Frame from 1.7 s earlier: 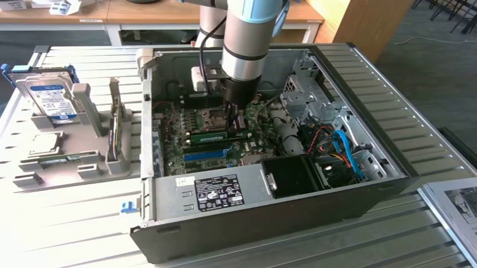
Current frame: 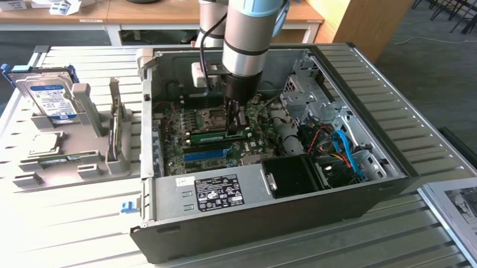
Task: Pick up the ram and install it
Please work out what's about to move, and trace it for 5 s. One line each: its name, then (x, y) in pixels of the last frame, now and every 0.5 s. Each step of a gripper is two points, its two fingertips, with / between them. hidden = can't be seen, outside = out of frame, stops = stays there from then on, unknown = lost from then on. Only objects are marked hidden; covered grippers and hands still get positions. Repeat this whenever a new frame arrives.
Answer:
gripper: (231, 133)/(230, 130) (232, 132)/(231, 129) (232, 130)/(232, 127) (233, 129)/(232, 126) (234, 127)/(233, 124) (234, 125)/(233, 122) (235, 123)/(234, 120) (235, 120)/(234, 117) (235, 118)/(234, 115) (235, 115)/(235, 112) (235, 112)/(235, 109)

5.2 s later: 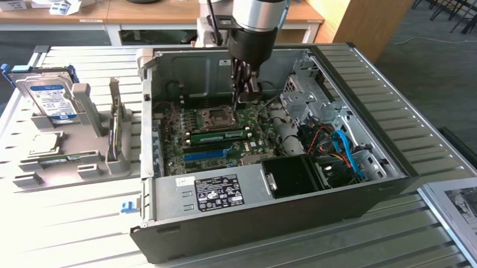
gripper: (236, 111)/(235, 108) (236, 108)/(236, 105) (237, 106)/(236, 103) (237, 106)/(236, 103) (237, 105)/(236, 102) (237, 105)/(236, 102) (237, 104)/(236, 101) (238, 104)/(237, 101) (241, 103)/(240, 100) (246, 103)/(245, 100) (248, 103)/(247, 100)

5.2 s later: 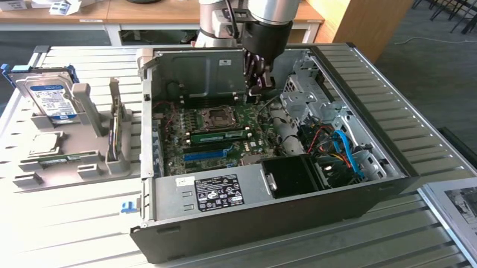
gripper: (248, 103)/(247, 100) (248, 105)/(247, 102) (248, 107)/(247, 104) (247, 109)/(246, 106) (246, 111)/(246, 108) (246, 114)/(245, 111) (246, 116)/(245, 113) (245, 119)/(245, 116) (245, 121)/(244, 118) (244, 123)/(244, 120) (244, 126)/(244, 123)

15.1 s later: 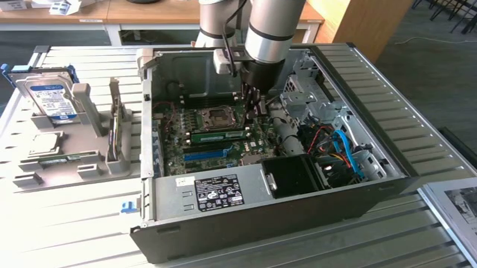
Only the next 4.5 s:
gripper: (245, 127)/(244, 124) (244, 127)/(243, 124) (241, 127)/(240, 124) (236, 127)/(235, 124) (230, 127)/(229, 124) (225, 127)/(224, 124) (221, 127)/(220, 125) (218, 128)/(217, 125) (214, 128)/(214, 125) (212, 128)/(212, 125)

